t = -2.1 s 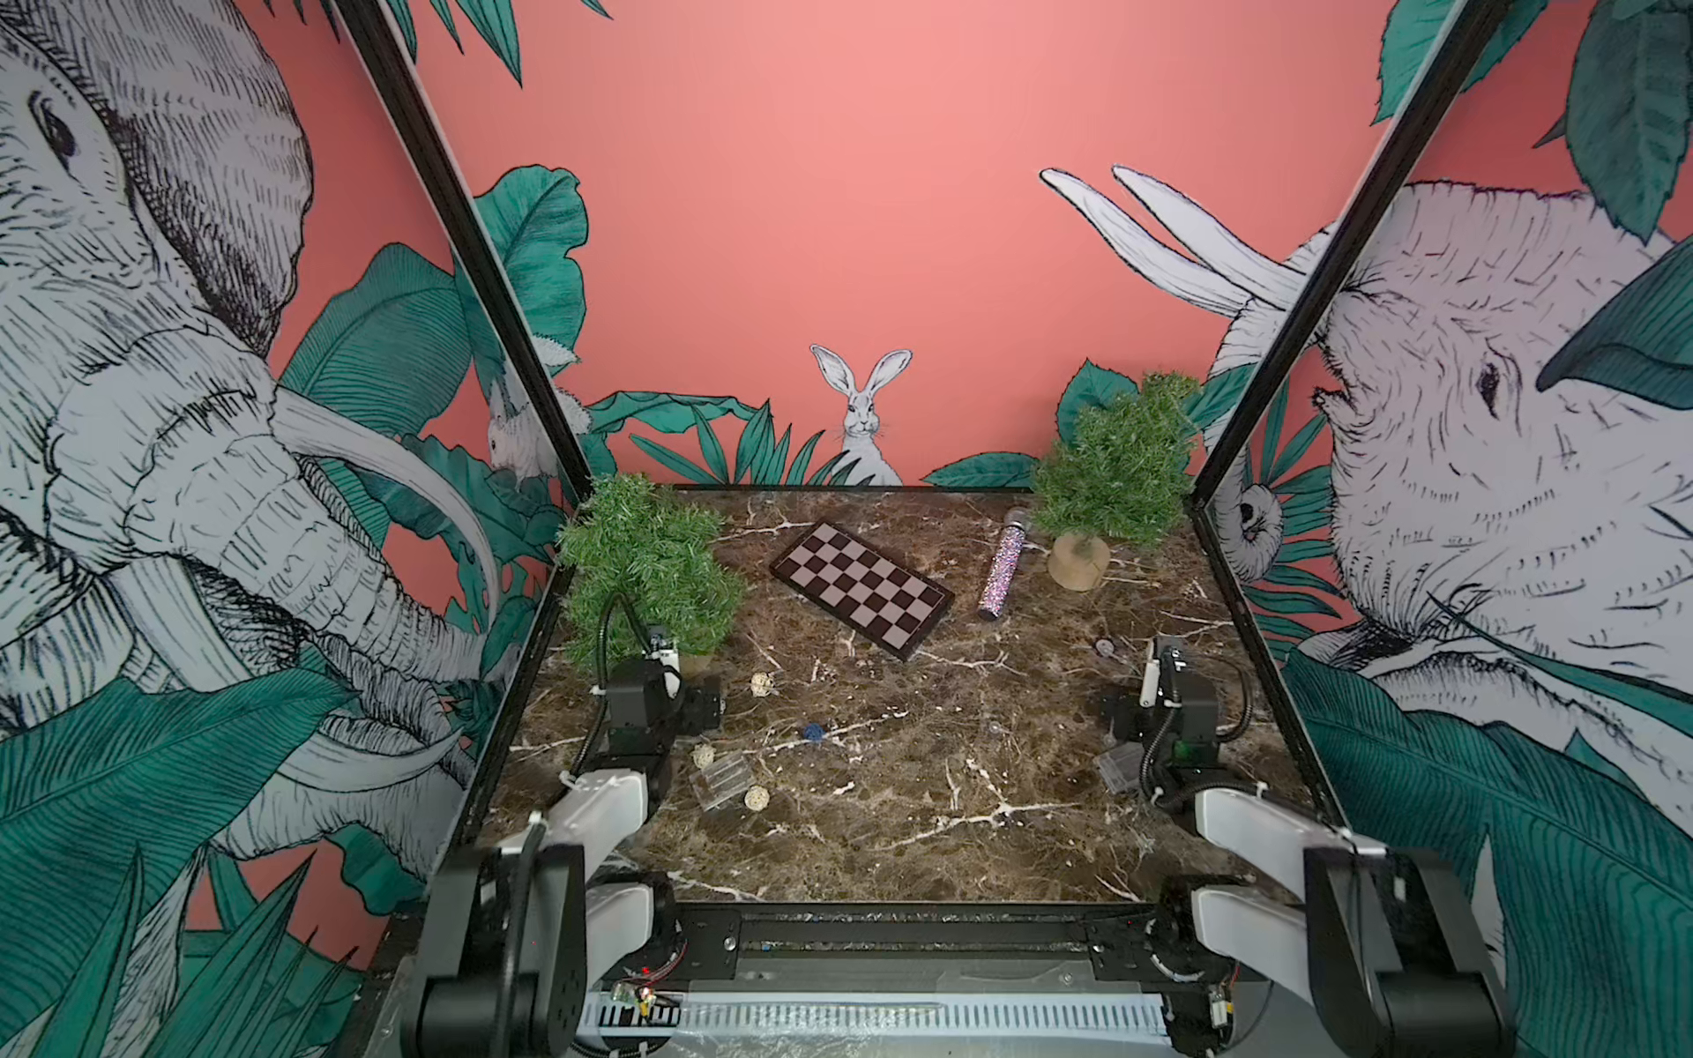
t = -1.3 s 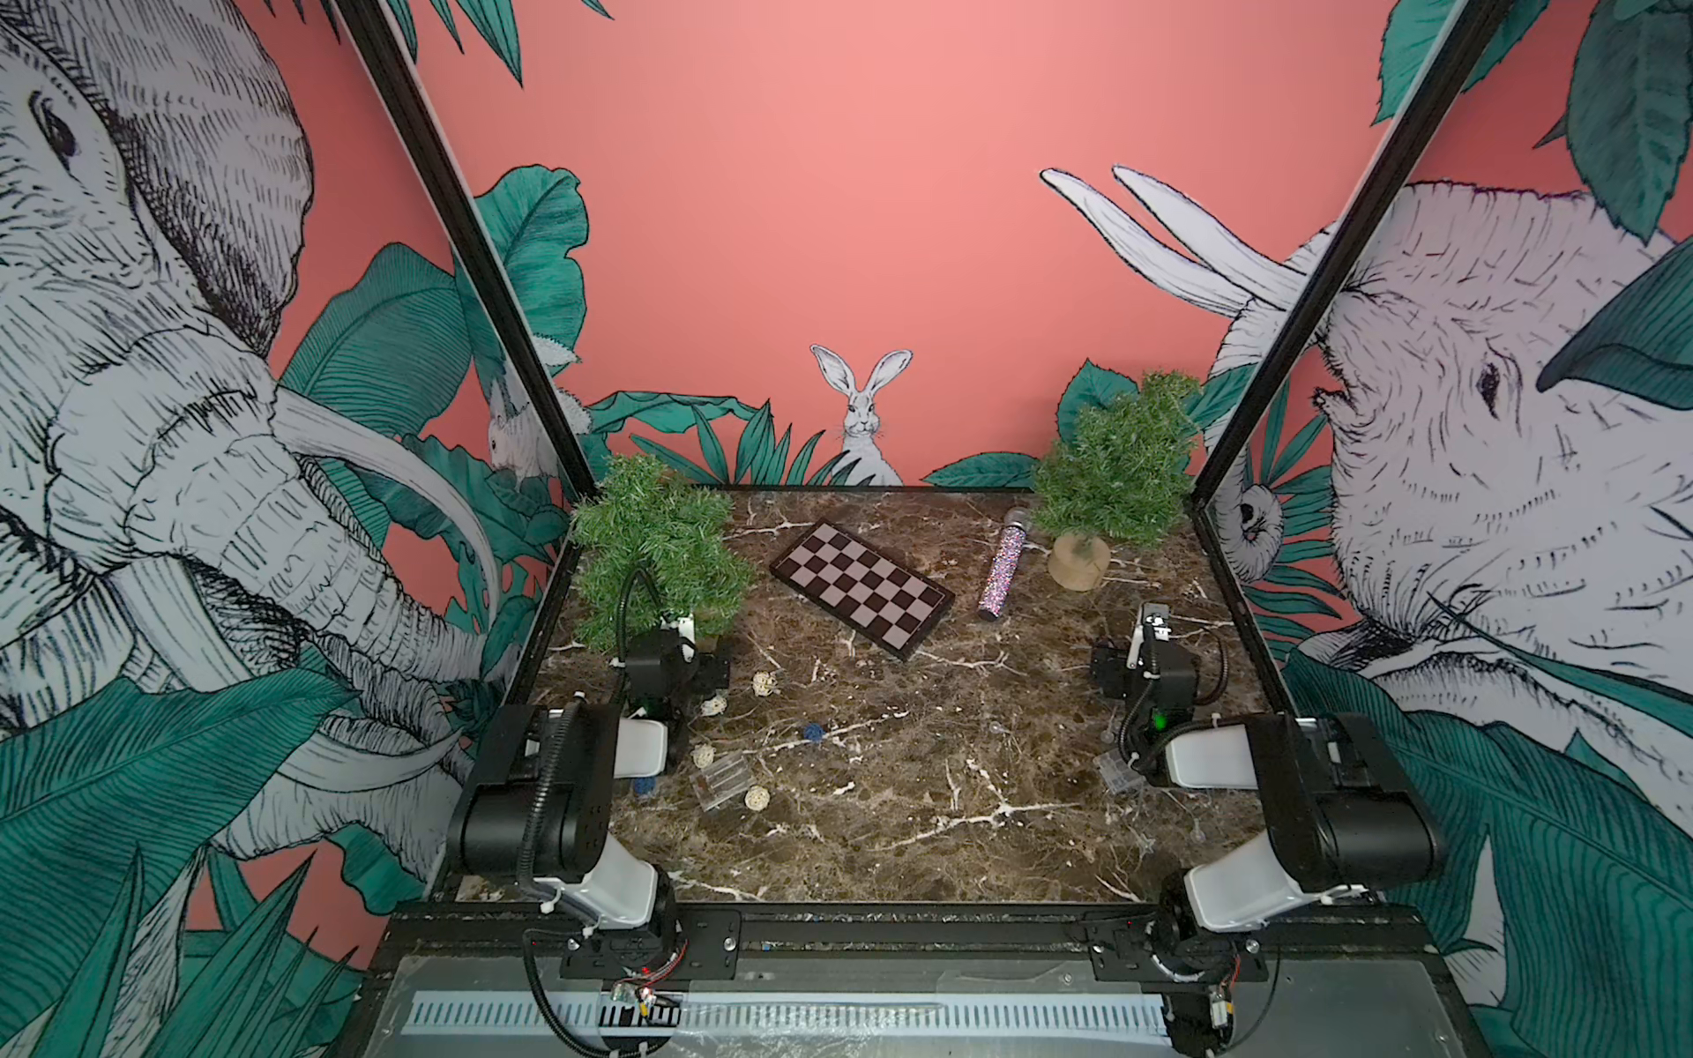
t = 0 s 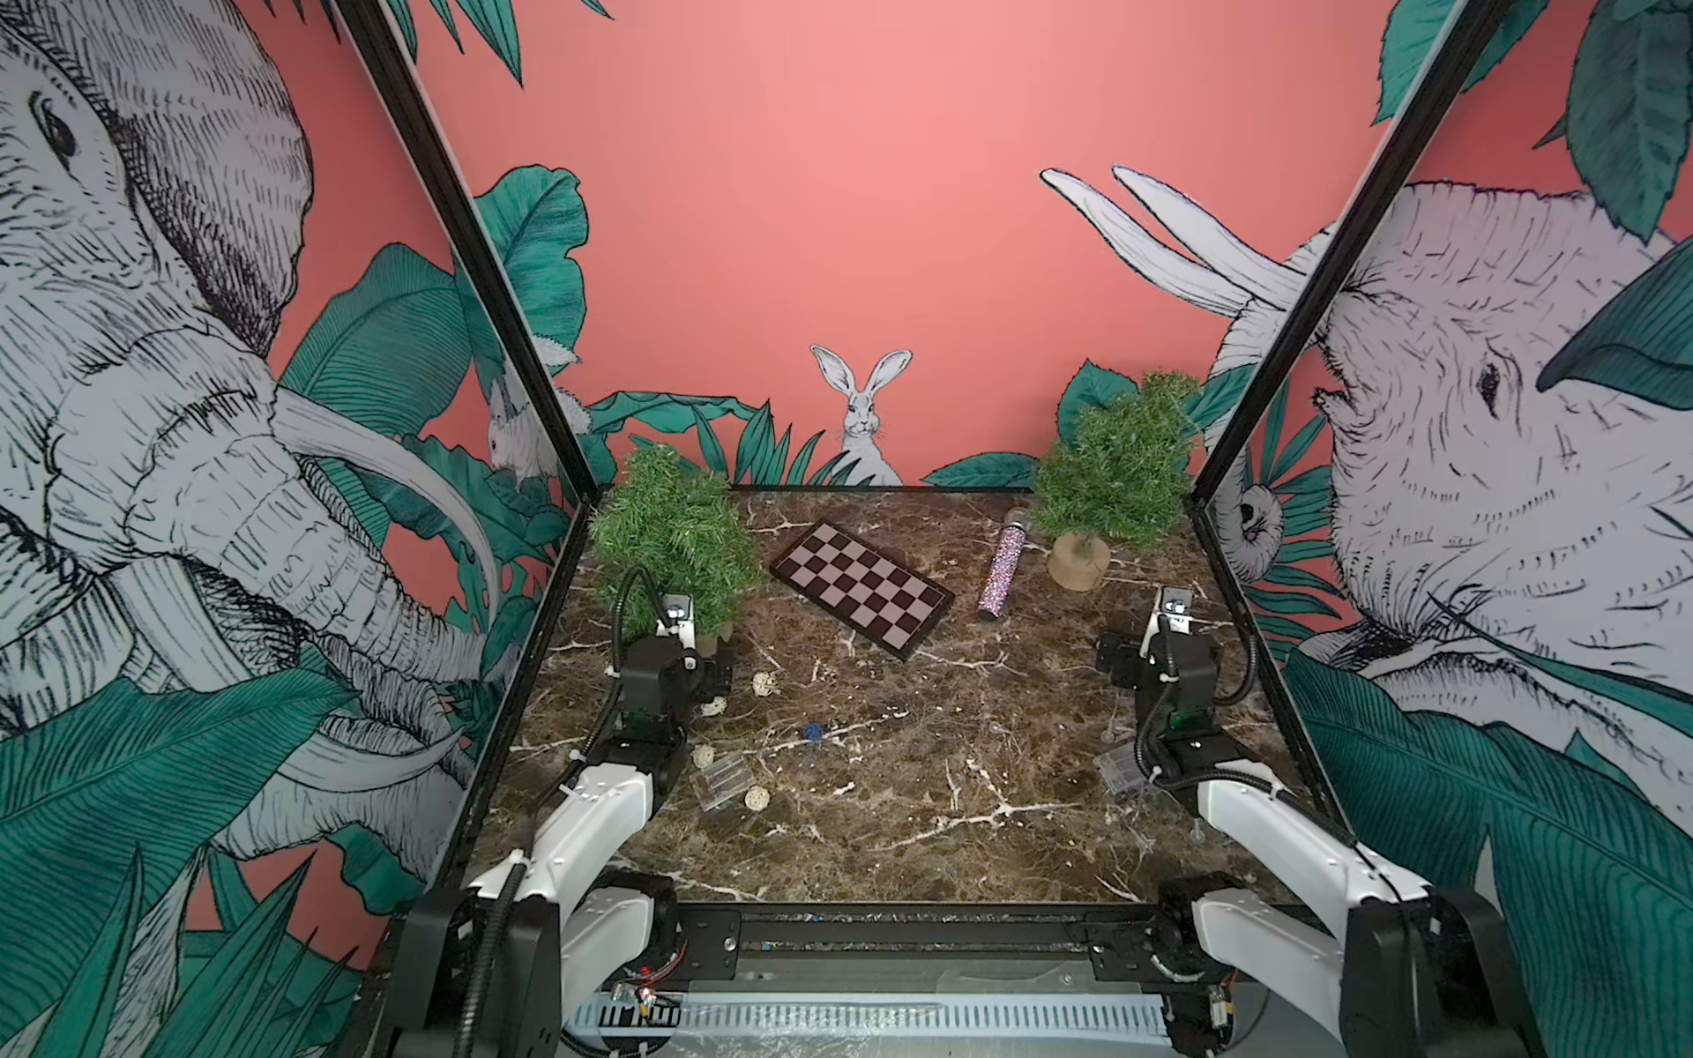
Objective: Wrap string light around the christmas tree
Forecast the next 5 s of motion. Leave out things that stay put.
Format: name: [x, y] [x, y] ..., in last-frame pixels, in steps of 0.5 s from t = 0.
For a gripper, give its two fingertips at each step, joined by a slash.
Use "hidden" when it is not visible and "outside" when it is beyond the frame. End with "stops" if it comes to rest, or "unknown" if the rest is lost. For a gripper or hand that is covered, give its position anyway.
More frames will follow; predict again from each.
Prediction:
small green christmas tree: [1106, 481] [1106, 481] [1106, 481] [1106, 481] [1104, 481] [1100, 483] [1099, 486] [1098, 489] [1088, 528] [1034, 566] [986, 581]
robot's left gripper: [649, 638]/[717, 640] [650, 648]/[720, 640] [711, 704]/[777, 692] [798, 687]/[863, 695] [795, 613]/[862, 619] [807, 604]/[862, 609] [825, 600]/[872, 607] [837, 597]/[881, 604] stops
robot's right gripper: [1117, 618]/[1187, 632] [1084, 611]/[1140, 637] [1094, 565]/[1150, 585] [1123, 422]/[1188, 445] [1116, 399]/[1175, 416] [1136, 410]/[1138, 410] [1130, 414]/[1130, 414] [1136, 412]/[1136, 412] [1129, 455]/[1130, 455] [1064, 505]/[1064, 505] [980, 533]/[981, 532]

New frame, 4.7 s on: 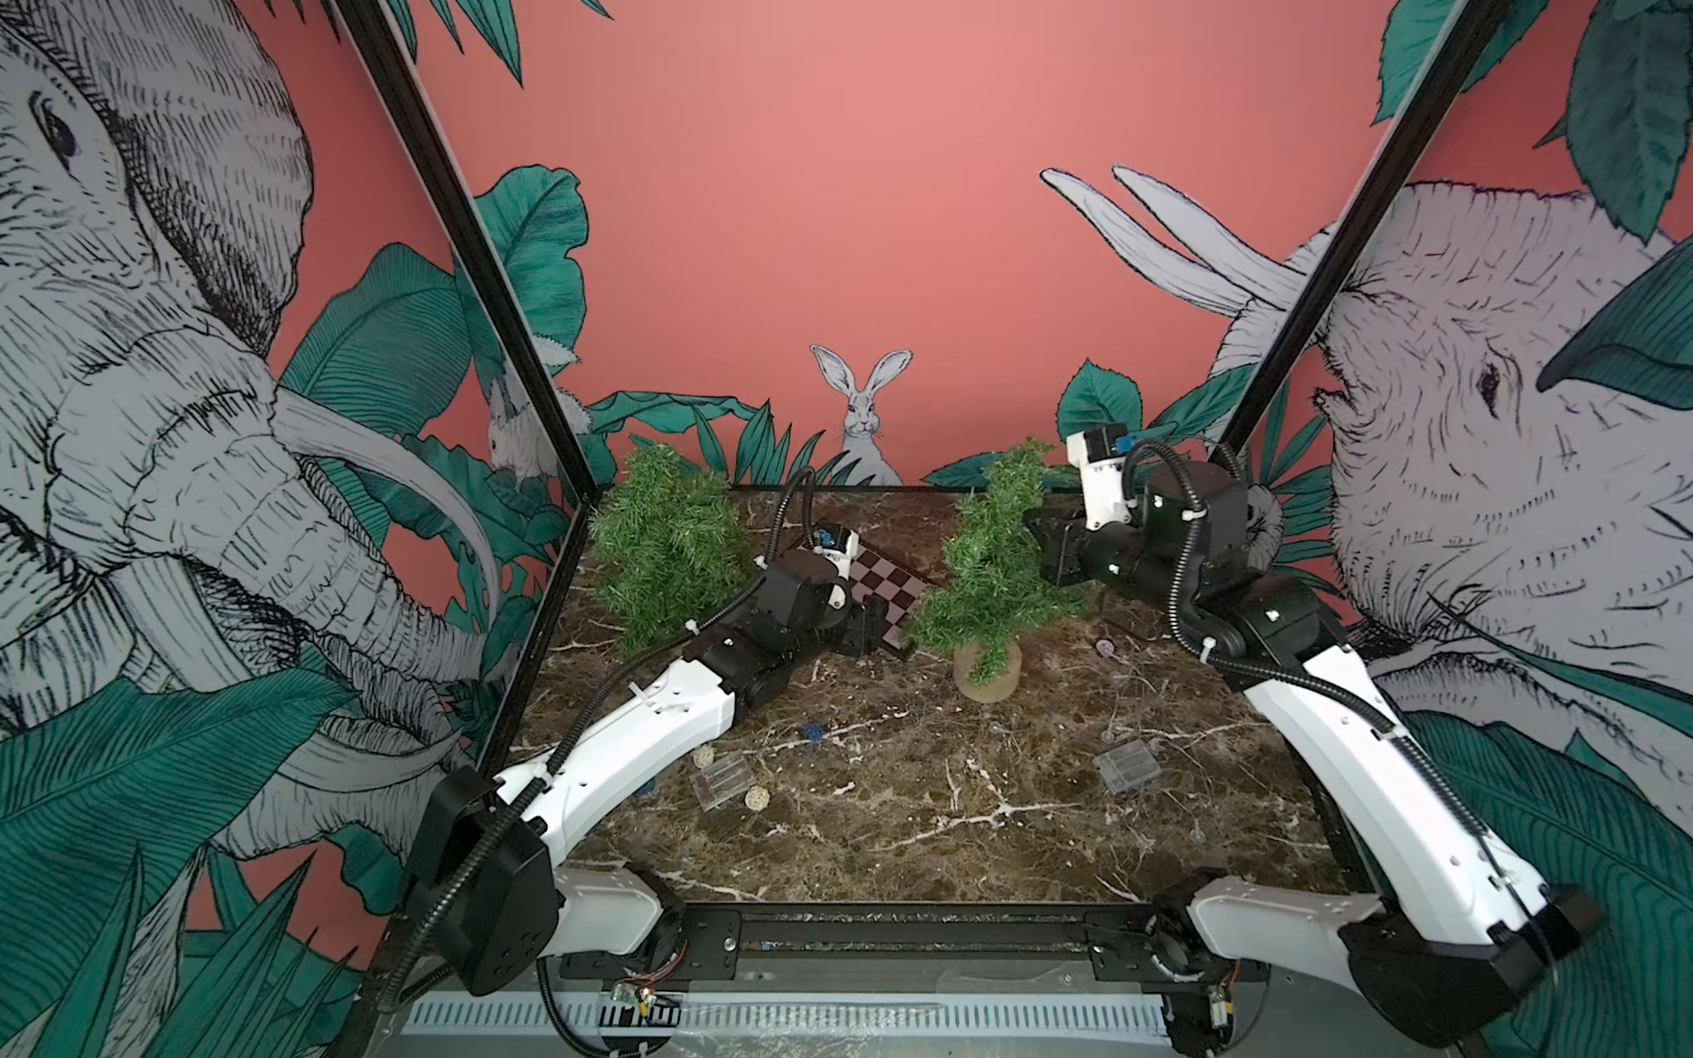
small green christmas tree: [1000, 577] [977, 584] [954, 592] stops
string light with clear bulbs and battery box: [1124, 730] [1124, 730] [1124, 730] [1124, 730] [1124, 730] [1124, 730] [1124, 730] [1124, 735] [1118, 744] [1108, 752] [1030, 771]
robot's left gripper: [843, 597]/[885, 604] [838, 612]/[879, 619] [837, 611]/[882, 619] [845, 610]/[891, 619] [848, 639]/[896, 660] [839, 656]/[887, 678] [858, 666]/[903, 692] [956, 712]/[997, 763] [1009, 697]/[1057, 751] [1017, 712]/[1018, 713] [917, 685]/[917, 686]
robot's right gripper: [1023, 514]/[1023, 514] [971, 531]/[971, 531] [956, 550]/[983, 542] [1019, 563]/[1059, 554] [1082, 661]/[1143, 671] [1077, 681]/[1113, 681] [1083, 664]/[1083, 664] [1069, 655]/[1069, 655] [1037, 706]/[1037, 706] [990, 693]/[992, 693] [1009, 703]/[1028, 696]

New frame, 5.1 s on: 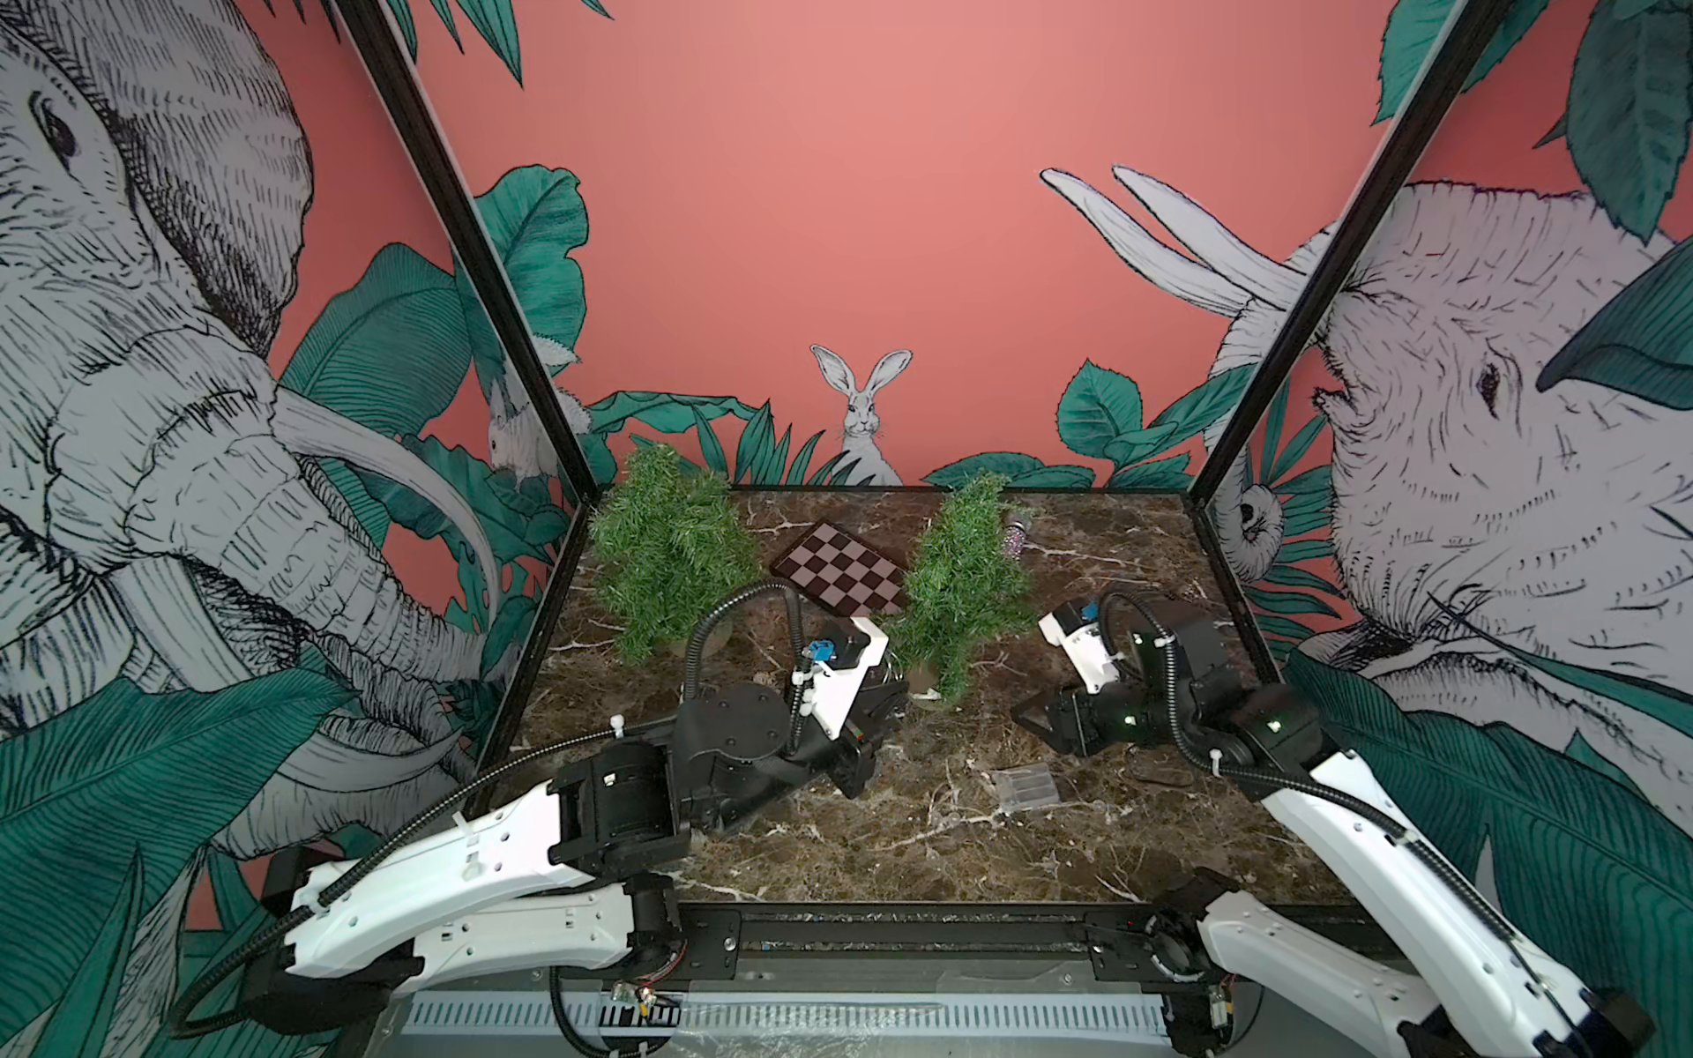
string light with clear bulbs and battery box: [1011, 775] [981, 774] [957, 773] [951, 774] [947, 775] [947, 772] [952, 767] [915, 782] [880, 745] [862, 634] [890, 569]
robot's left gripper: [904, 683]/[904, 683] [870, 651]/[871, 651] [855, 646]/[855, 646] [842, 637]/[843, 637] [854, 640]/[854, 640] [807, 622]/[807, 622] [832, 650]/[832, 650] [820, 683]/[821, 683] [789, 640]/[789, 640] [802, 531]/[803, 531] [835, 490]/[835, 490]
robot's right gripper: [1012, 715]/[1032, 707] [990, 762]/[1016, 746] [943, 770]/[970, 748] [931, 784]/[950, 761] [933, 821]/[958, 797] [958, 797]/[958, 797] [964, 707]/[964, 706] [968, 672]/[968, 671] [890, 558]/[890, 557] [874, 364]/[875, 364] [955, 276]/[955, 275]

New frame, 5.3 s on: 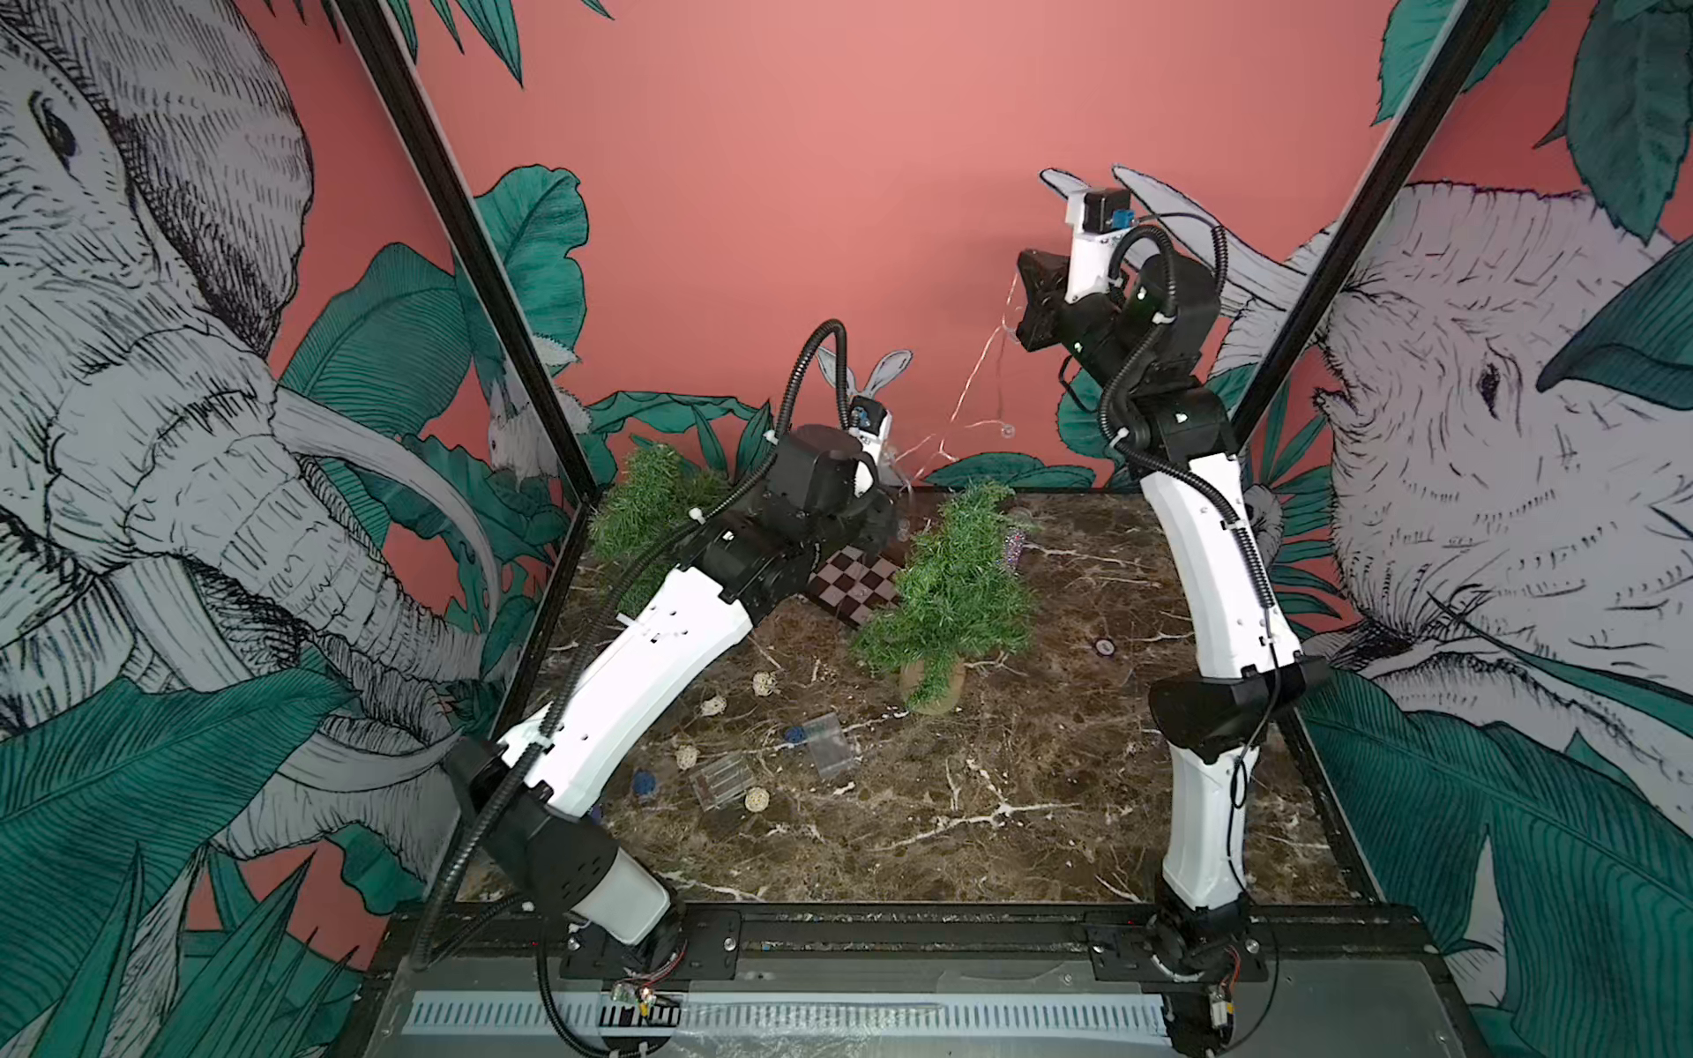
string light with clear bulbs and battery box: [910, 542] [938, 554] [960, 575] [983, 596] [981, 601] [985, 603] [992, 605] [999, 616] [1013, 632] [1026, 647] [1021, 659]
robot's left gripper: [874, 485]/[875, 485] [942, 482]/[943, 483] [837, 498]/[875, 512] [802, 658]/[838, 669] [840, 662]/[862, 670] [860, 664]/[860, 664] [879, 688]/[882, 689] [859, 692]/[885, 702] [892, 660]/[922, 684] [1111, 578]/[1153, 626] [1142, 538]/[1159, 556]
robot's right gripper: [1024, 256]/[1024, 256] [1126, 322]/[1127, 322] [1194, 323]/[1195, 323] [1193, 318]/[1193, 318] [1185, 313]/[1186, 313] [1194, 313]/[1194, 313] [1193, 314]/[1194, 314] [1208, 335]/[1208, 335] [1225, 375]/[1225, 375] [1244, 409]/[1245, 409] [1208, 445]/[1208, 445]

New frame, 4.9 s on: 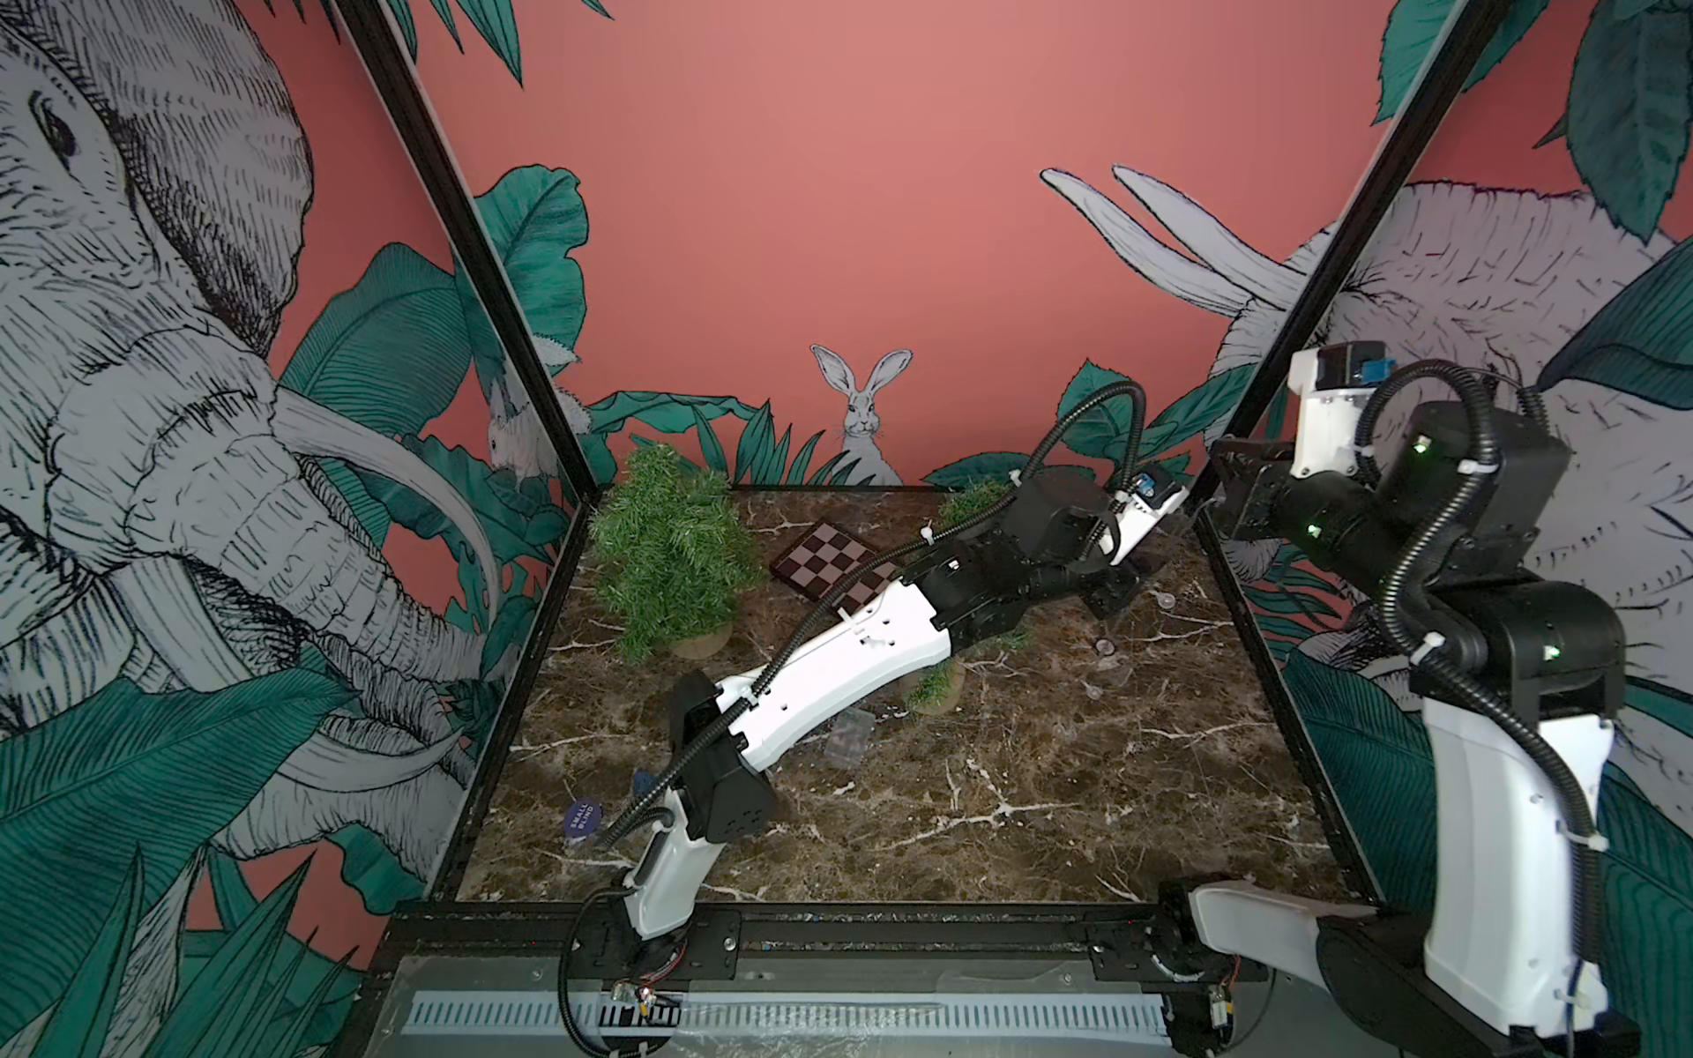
string light with clear bulbs and battery box: [1021, 659] [1021, 659] [1021, 659] [1021, 659] [1021, 659] [1020, 660] [1014, 665] [1012, 669] [1011, 671] [982, 672] [947, 672]
robot's left gripper: [1140, 536]/[1164, 562] [1131, 570]/[1150, 594] [1120, 580]/[1134, 597] [1129, 569]/[1143, 587] [1140, 584]/[1149, 597] [1135, 594]/[1136, 596] [1103, 577]/[1126, 605] [1121, 553]/[1143, 581] [1138, 584]/[1139, 585] [1062, 568]/[1063, 568] [977, 568]/[978, 568]
robot's right gripper: [1209, 445]/[1209, 445] [1210, 443]/[1211, 443] [1208, 444]/[1208, 444] [1209, 445]/[1210, 445] [1211, 445]/[1211, 445] [1209, 456]/[1210, 456] [1192, 464]/[1192, 464] [1185, 468]/[1186, 468] [1192, 470]/[1192, 470] [1161, 486]/[1161, 486] [1081, 503]/[1082, 503]

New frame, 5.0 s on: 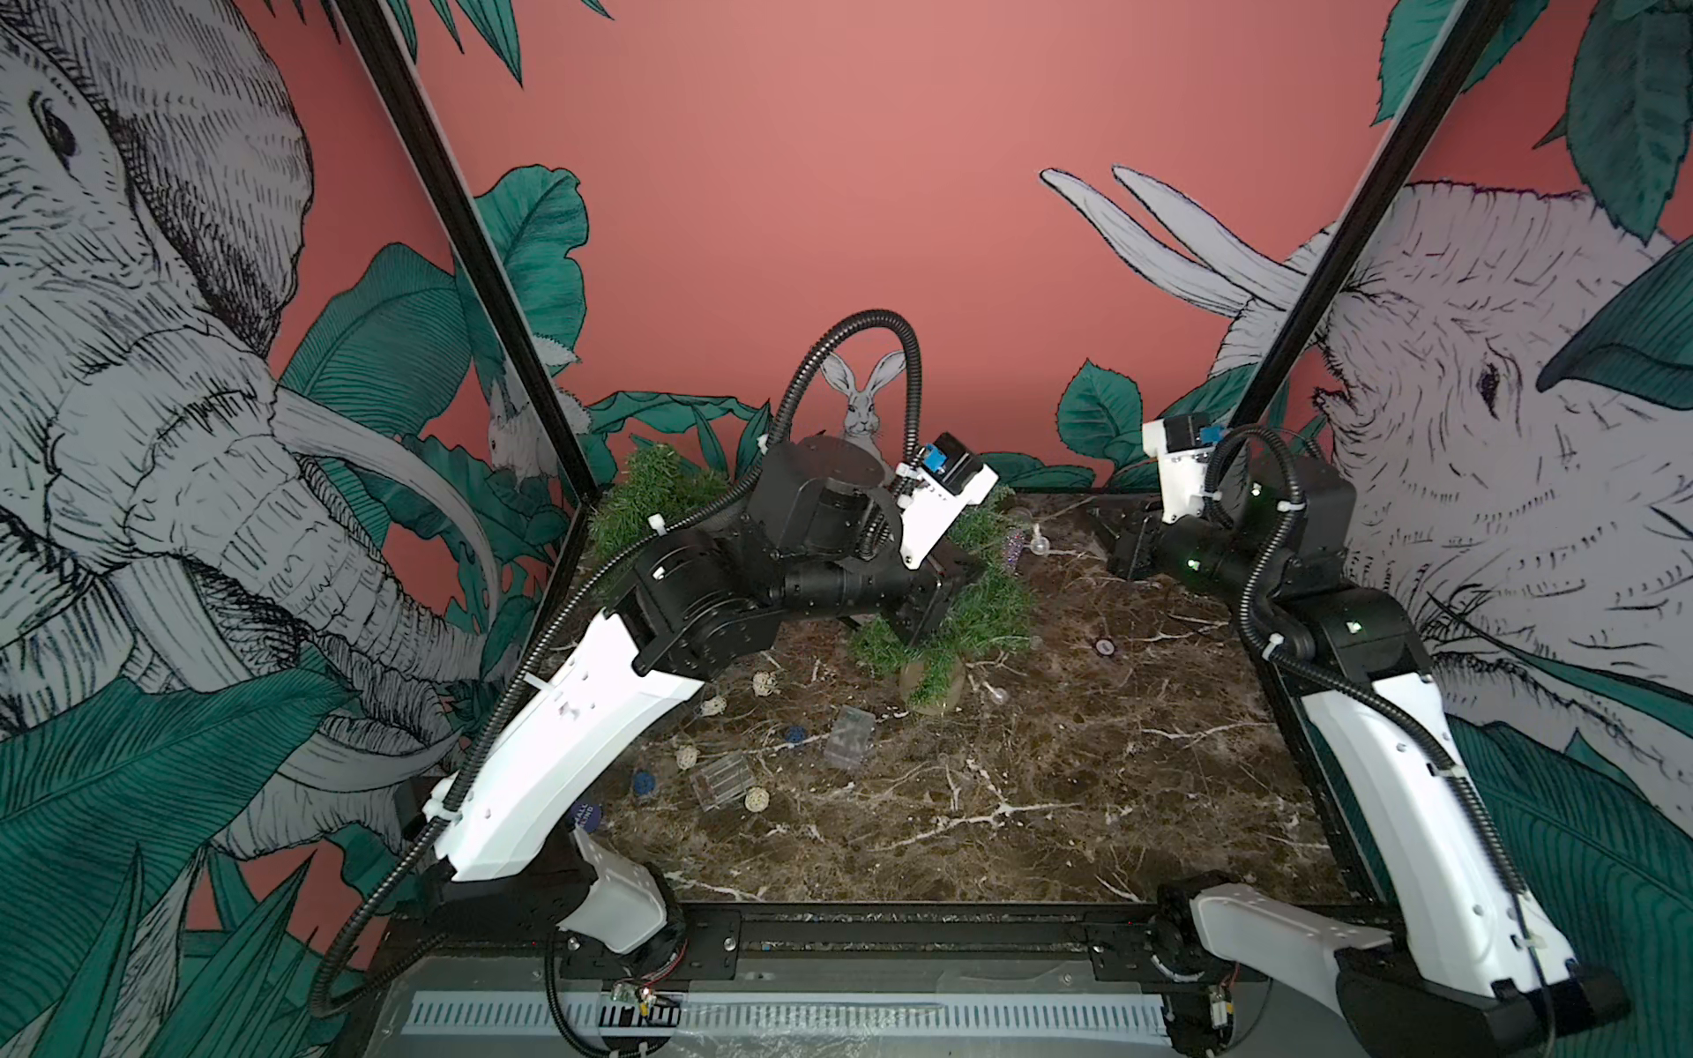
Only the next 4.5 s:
string light with clear bulbs and battery box: [947, 672] [915, 661] [892, 685] [892, 664] [884, 682] [886, 694] [884, 707] [875, 707] [873, 691] [876, 661]
robot's left gripper: [978, 568]/[978, 568] [911, 578]/[911, 579] [937, 562]/[953, 580] [877, 542]/[906, 566] [925, 531]/[932, 537] [894, 529]/[902, 536] [833, 496]/[842, 505] [843, 505]/[853, 513] [798, 493]/[809, 501] [747, 464]/[760, 471]
robot's right gripper: [1082, 503]/[1082, 503] [1007, 469]/[1007, 469] [905, 467]/[905, 467] [891, 475]/[891, 475] [856, 494]/[856, 494] [975, 563]/[989, 555] [959, 728]/[994, 708] [933, 711]/[943, 708] [985, 699]/[986, 699] [992, 626]/[993, 626]

